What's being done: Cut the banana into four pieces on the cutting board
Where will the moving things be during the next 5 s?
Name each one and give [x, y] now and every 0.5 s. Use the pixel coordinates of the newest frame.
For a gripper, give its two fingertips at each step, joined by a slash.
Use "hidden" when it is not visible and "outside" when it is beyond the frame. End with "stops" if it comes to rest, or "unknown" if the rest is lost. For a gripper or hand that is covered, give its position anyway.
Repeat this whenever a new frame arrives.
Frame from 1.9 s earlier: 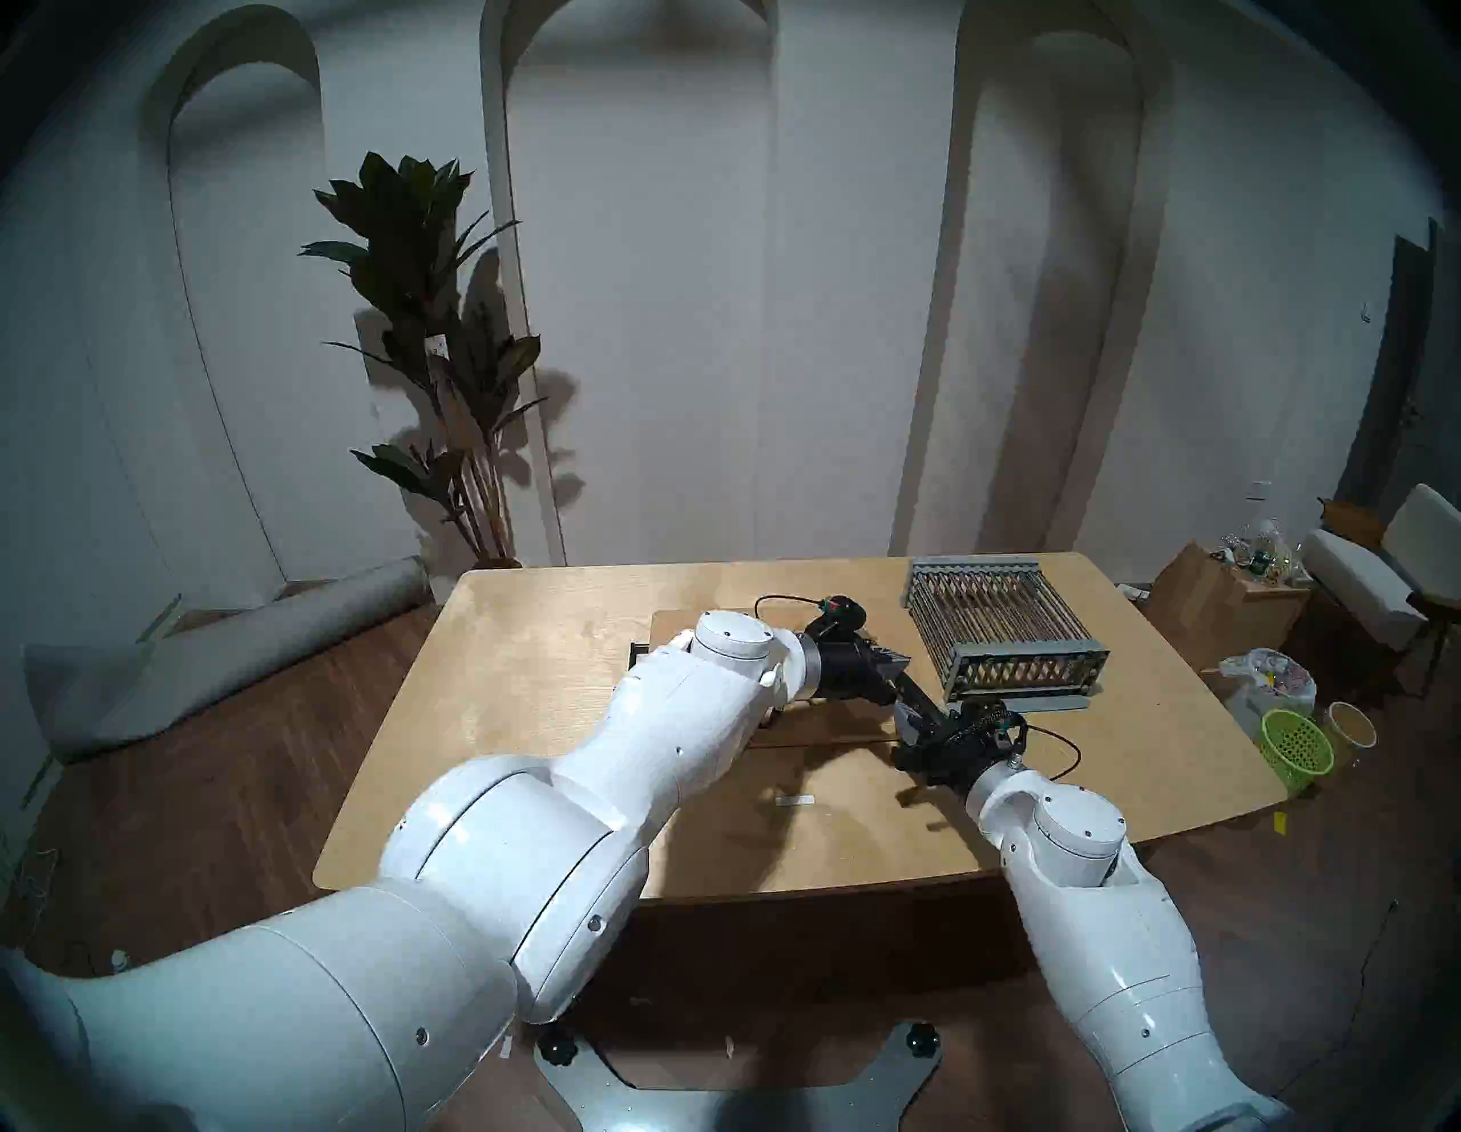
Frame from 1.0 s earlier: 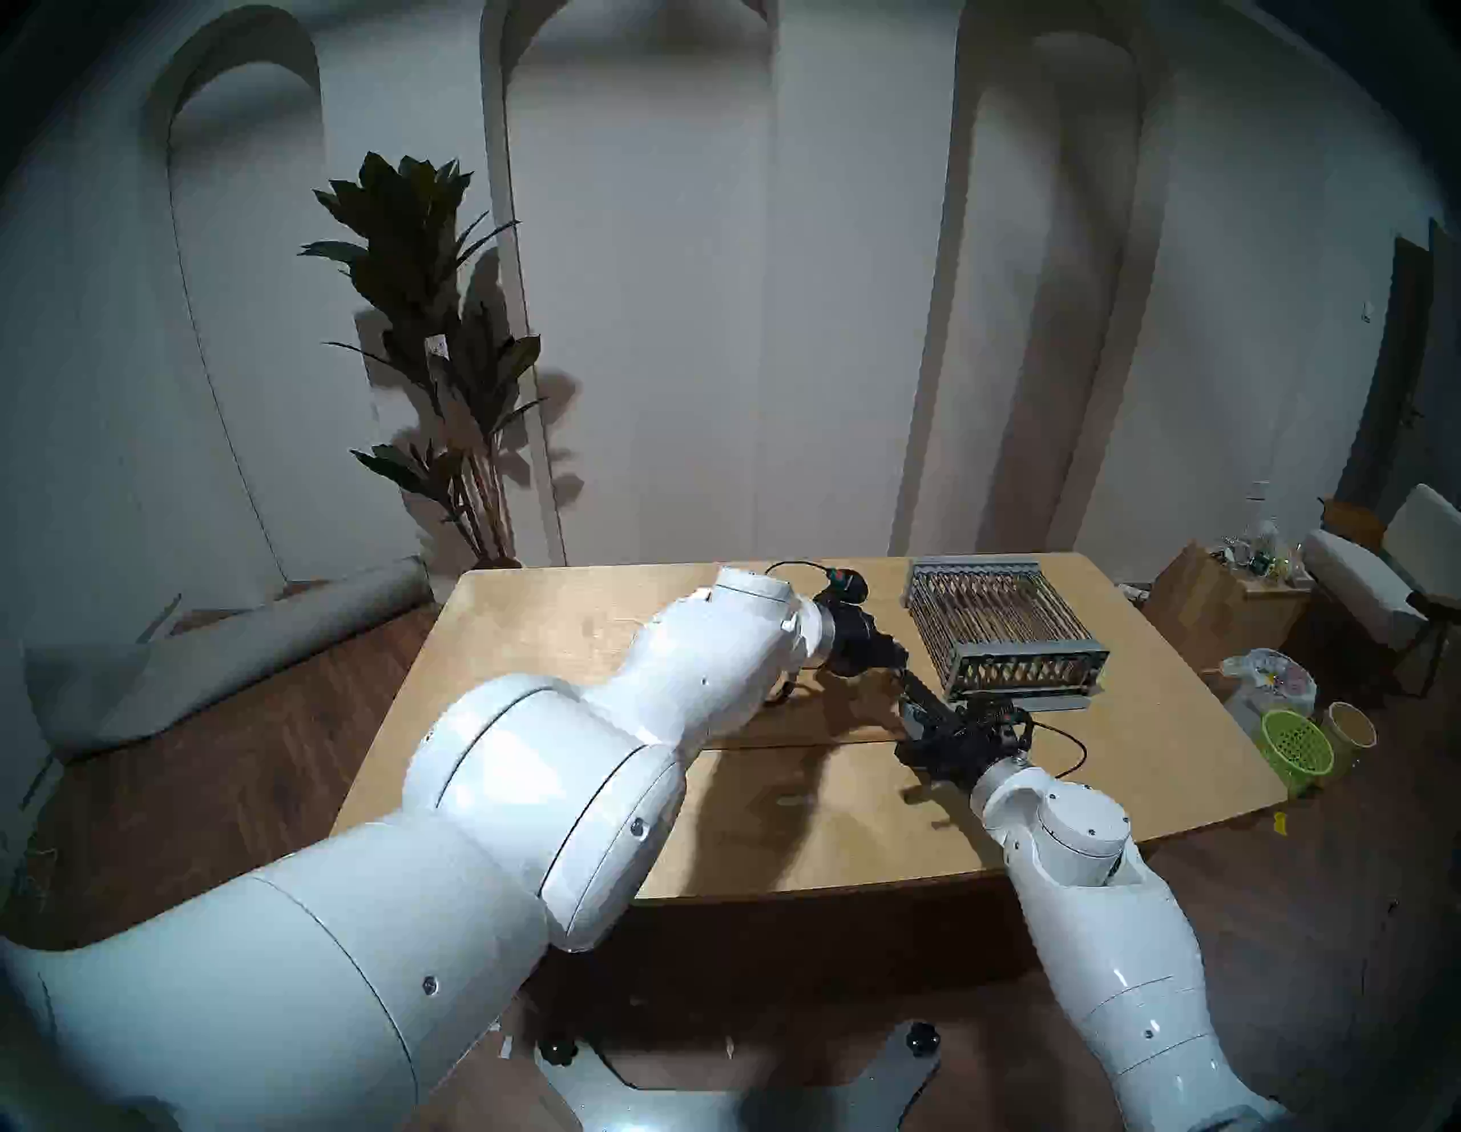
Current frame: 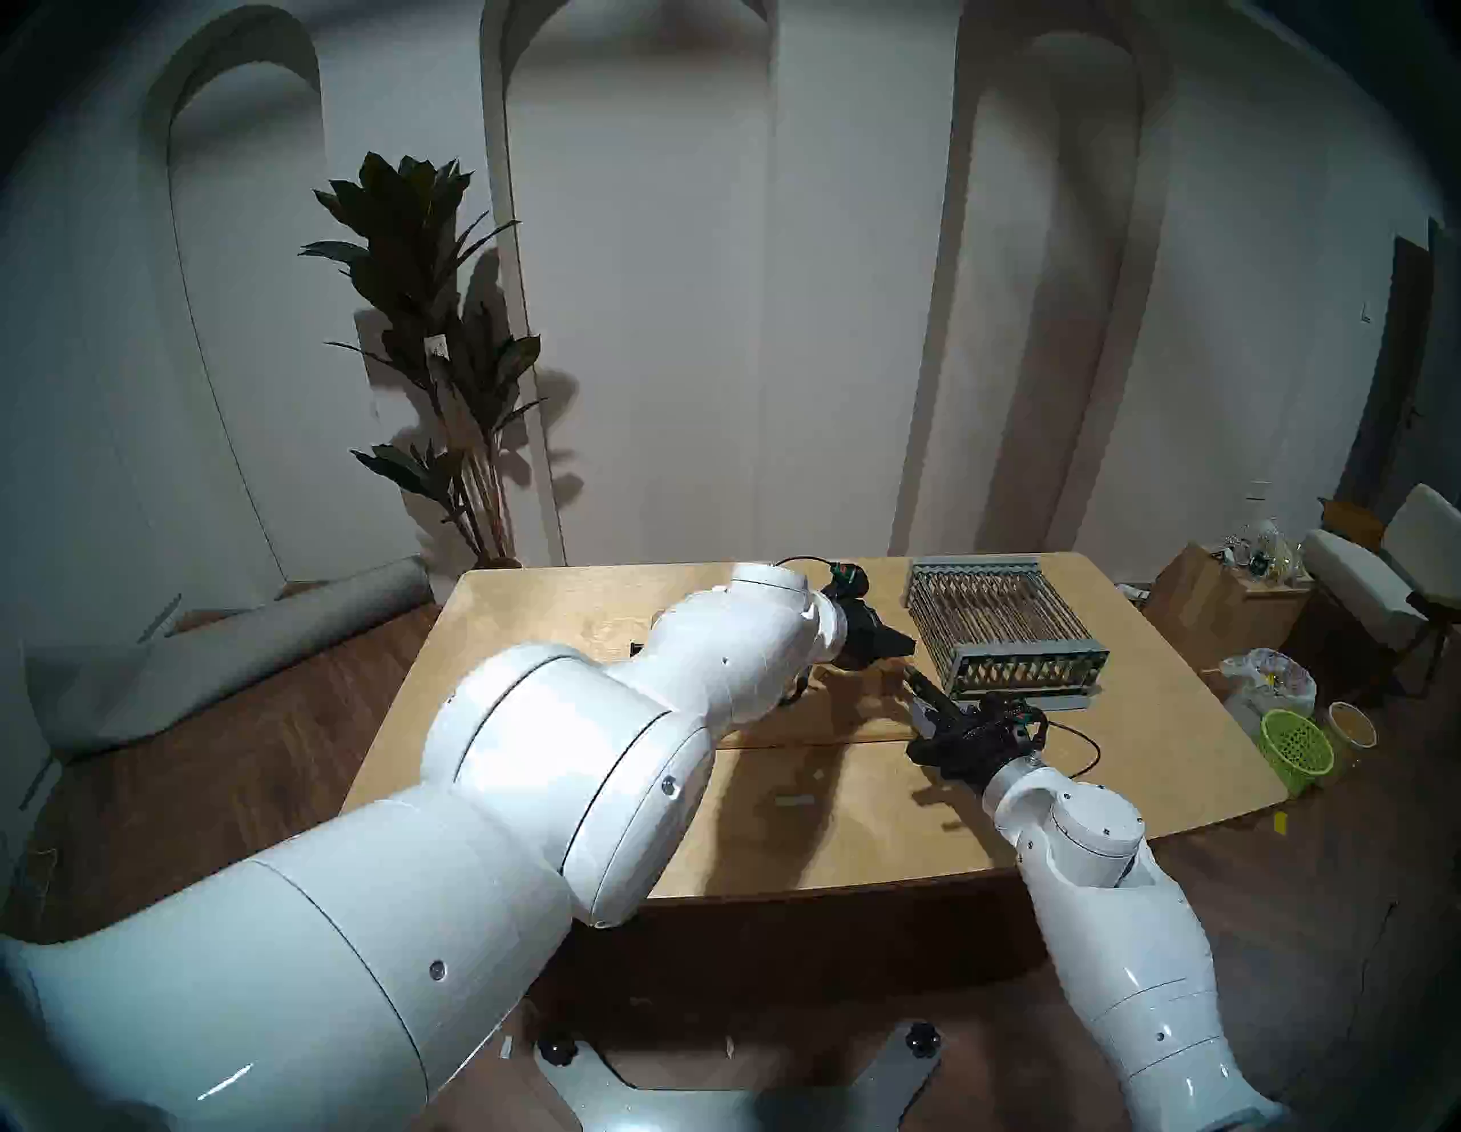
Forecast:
kitchen knife with black handle: [913, 678] [911, 680] [911, 664] [890, 657] [902, 666] [849, 646] [833, 657] [881, 612] [909, 595] [924, 591] [954, 566]
peeled banana slice: hidden hidden [861, 623] [829, 623] [845, 621] [792, 623] [776, 632] stops
robot's left gripper: [889, 646]/[891, 646] [877, 650]/[878, 650] [845, 639]/[847, 639] [835, 593]/[836, 593] [820, 597]/[821, 597] [811, 585]/[812, 585] [717, 534]/[719, 534] [564, 641]/[602, 634] [496, 628]/[542, 623] [531, 604]/[579, 608] [500, 580]/[551, 589]
robot's right gripper: [915, 694]/[901, 695] [914, 700]/[900, 701] [922, 685]/[908, 685] [901, 682]/[889, 679] [908, 693]/[901, 684] [863, 675]/[850, 675] [861, 680]/[846, 686] [904, 643]/[888, 649] [934, 620]/[916, 625] [943, 634]/[925, 638] [972, 595]/[955, 599]

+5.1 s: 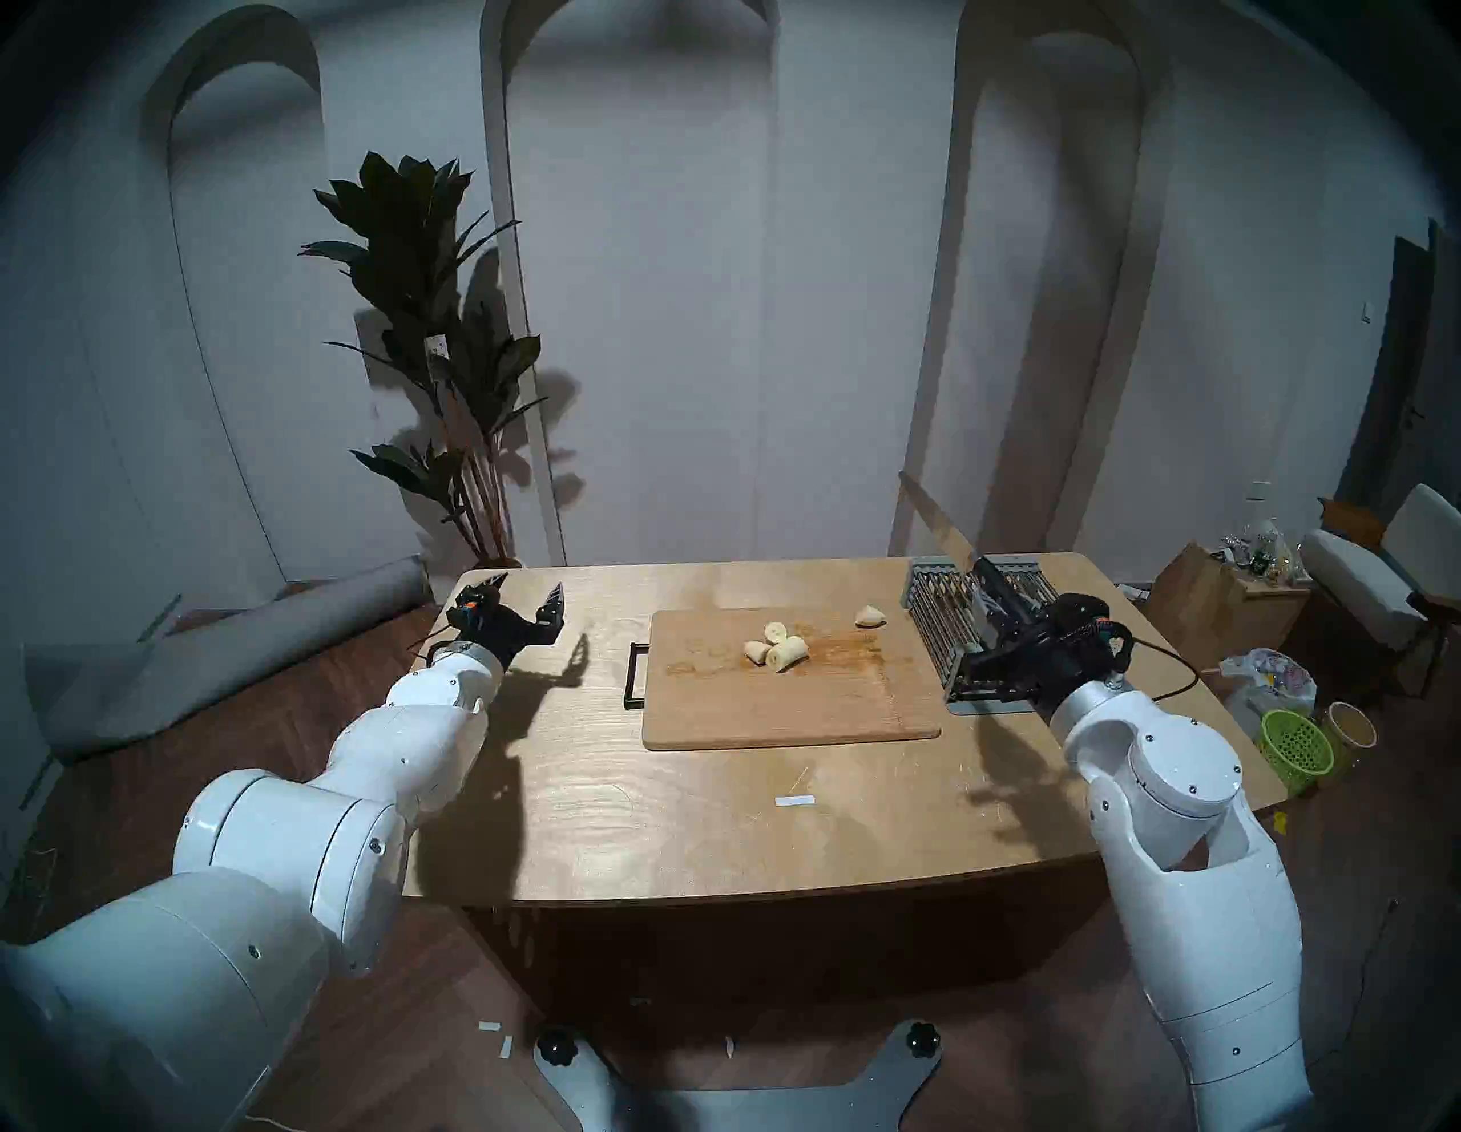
kitchen knife with black handle: [966, 555] [992, 517] [1009, 509] [1017, 531] [1023, 545] [1039, 588] [1064, 612] [1082, 609] [1080, 603] stops
robot's left gripper: [495, 578]/[547, 586] [480, 566]/[534, 577] [467, 560]/[525, 572] [457, 563]/[517, 574] [447, 559]/[511, 567] [435, 551]/[503, 559] [415, 549]/[490, 556] [421, 510]/[502, 523] [467, 471]/[539, 499] [455, 485]/[521, 510] [443, 498]/[509, 519]
robot's right gripper: [982, 583]/[964, 586] [1015, 536]/[996, 538] [1024, 547]/[1005, 548] [1033, 562]/[1014, 563] [1041, 573]/[1022, 574] [1059, 618]/[1040, 618] [1086, 638]/[1068, 636] [1098, 633]/[1080, 630] [1093, 631]/[1076, 628] [1095, 625]/[1078, 622] [1106, 621]/[1087, 618]

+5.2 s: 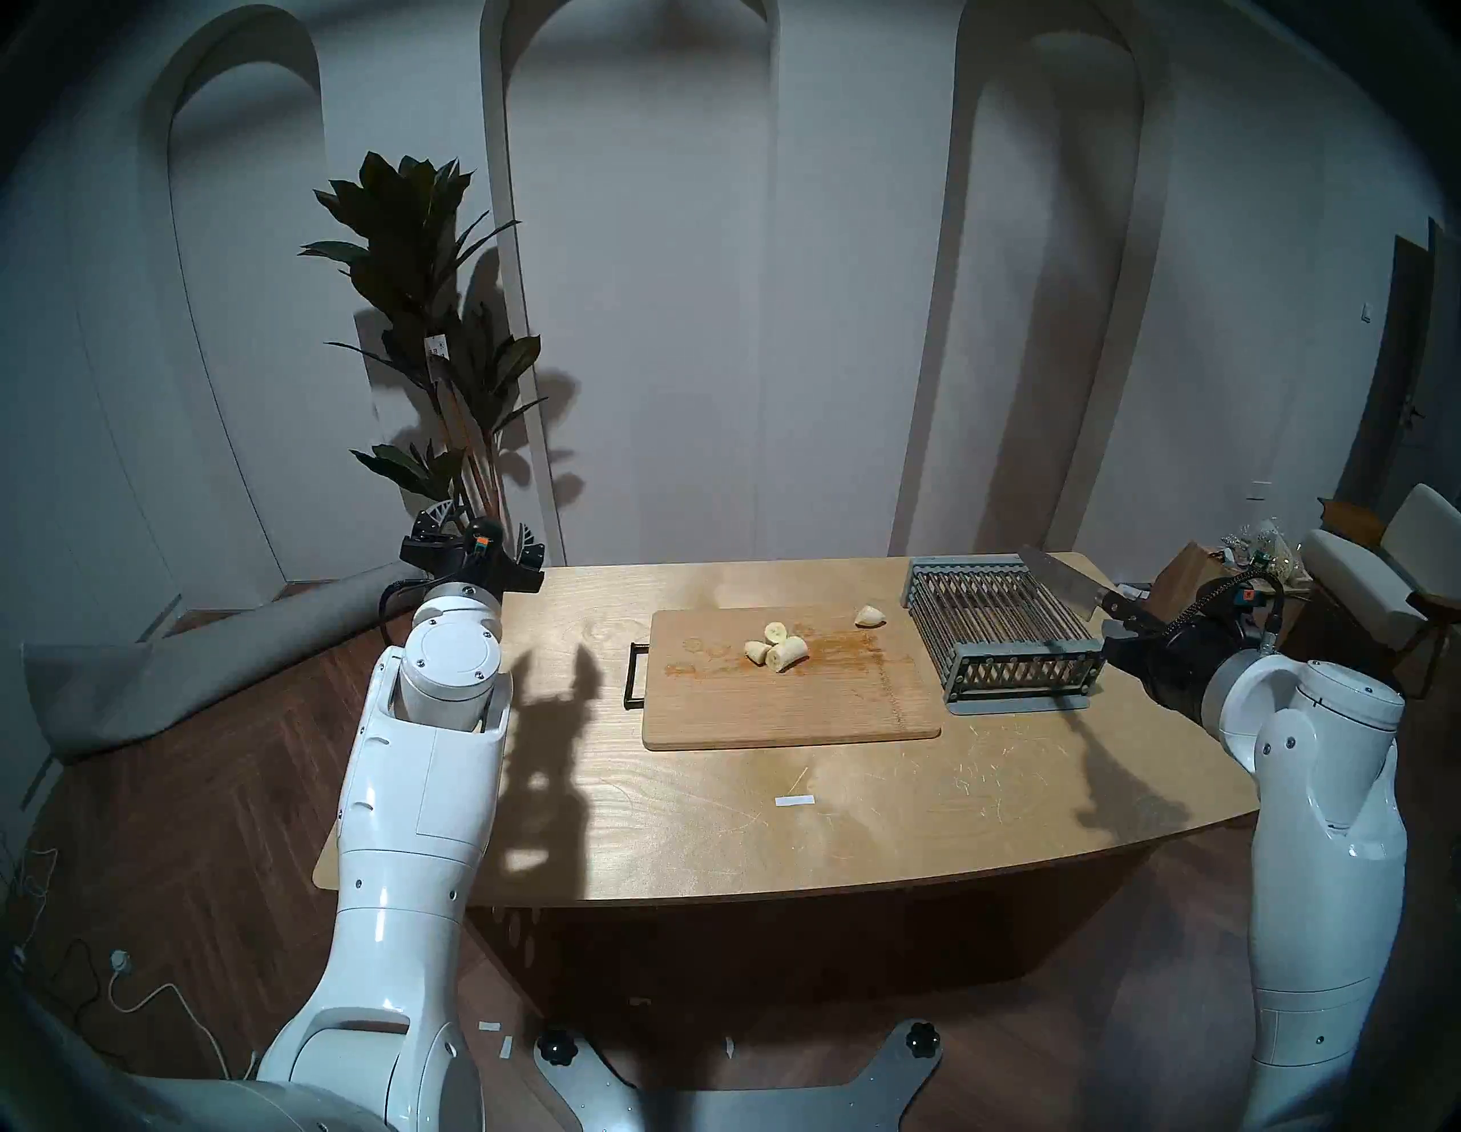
kitchen knife with black handle: [1093, 596] [1098, 619] [1095, 632] [1083, 632] [1071, 632] [1065, 625] [1059, 615] [1049, 606] [1041, 601] stops
robot's right gripper: [1109, 622]/[1091, 619] [1107, 641]/[1091, 636] [1092, 649]/[1076, 644] [1082, 642]/[1066, 637] [1077, 644]/[1061, 639] [1073, 646]/[1058, 642] [1072, 630]/[1057, 627] [1064, 611]/[1049, 609] stops

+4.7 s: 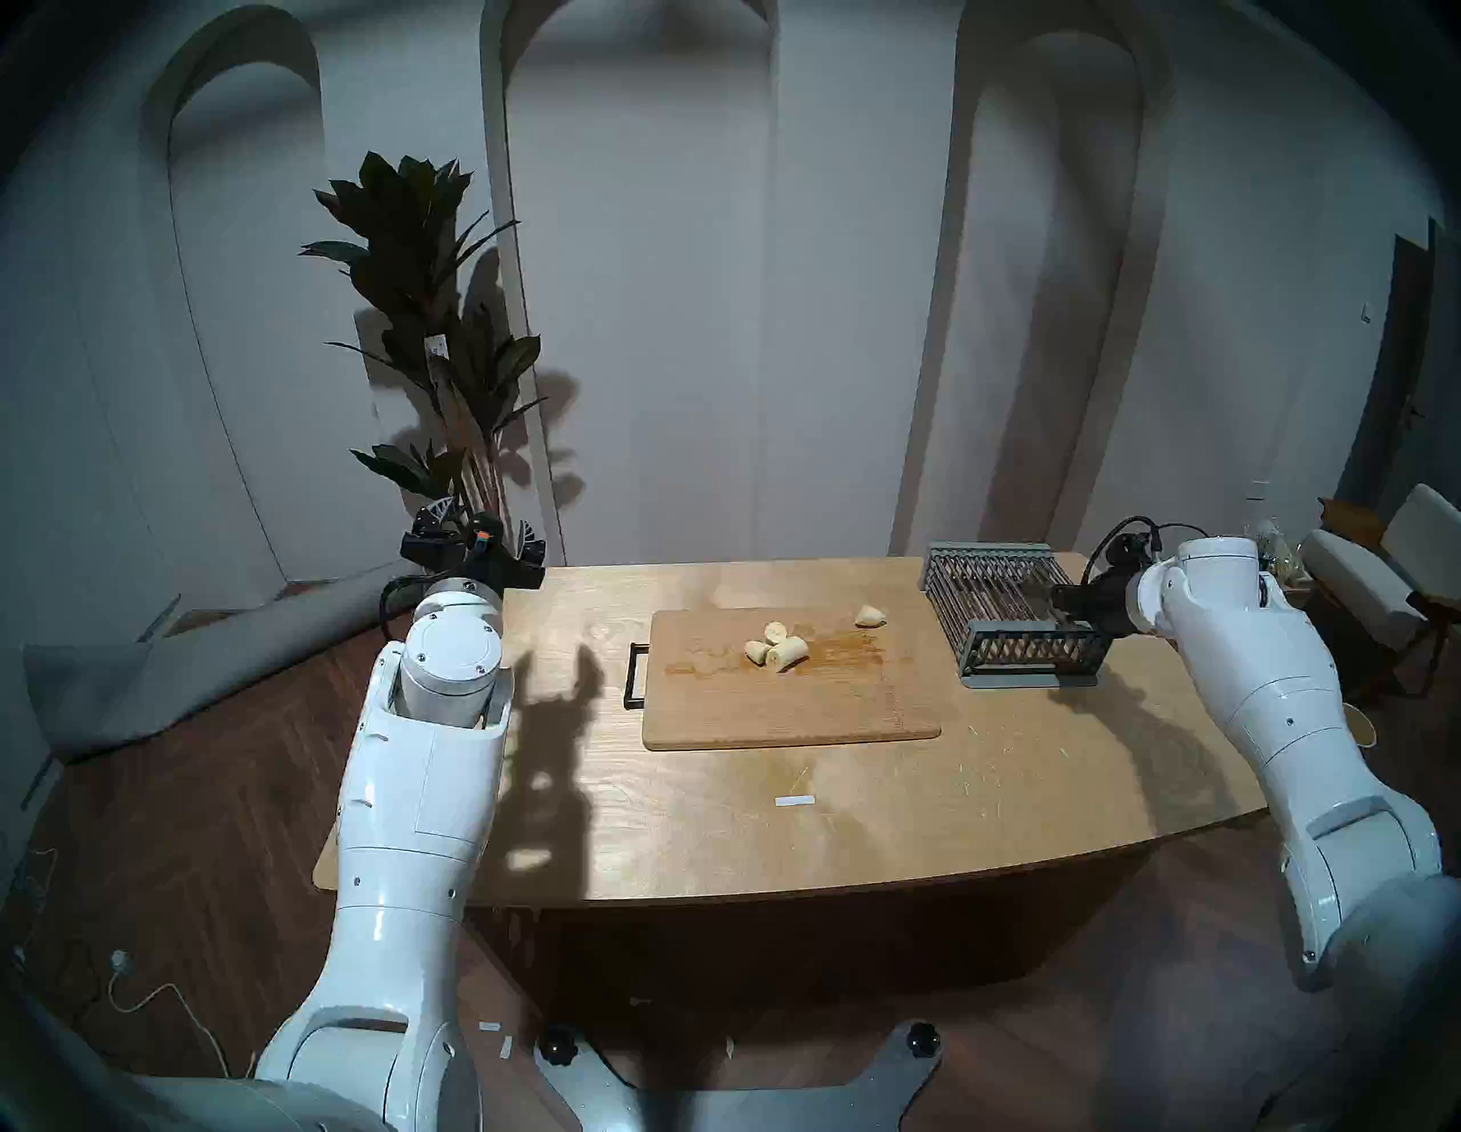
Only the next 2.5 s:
robot's right gripper: [1058, 607]/[1044, 606] [1050, 604]/[1037, 603] [1072, 597]/[1023, 594] [1078, 549]/[1026, 552] [1032, 554]/[977, 558] [1041, 556]/[980, 555]

